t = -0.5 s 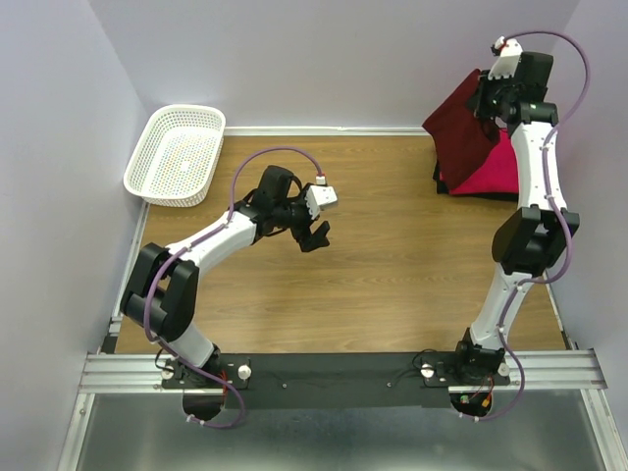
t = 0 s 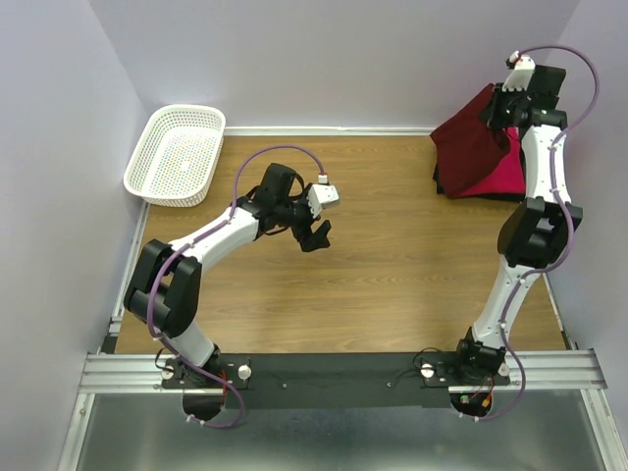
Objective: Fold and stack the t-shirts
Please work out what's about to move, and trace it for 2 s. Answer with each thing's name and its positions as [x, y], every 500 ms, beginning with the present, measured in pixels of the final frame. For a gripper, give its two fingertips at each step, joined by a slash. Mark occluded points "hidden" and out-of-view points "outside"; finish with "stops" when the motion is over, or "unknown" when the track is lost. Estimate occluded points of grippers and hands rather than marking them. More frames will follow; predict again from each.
dark red t-shirt: [469, 143] [481, 152] [486, 161] stops
robot's left gripper: [321, 220]/[330, 244] [320, 222]/[329, 246] [312, 214]/[323, 235] [265, 170]/[284, 190] [245, 172]/[269, 190]
robot's right gripper: [480, 116]/[480, 116] [502, 128]/[502, 128] [494, 136]/[521, 135] [500, 114]/[530, 114] [433, 162]/[457, 161]

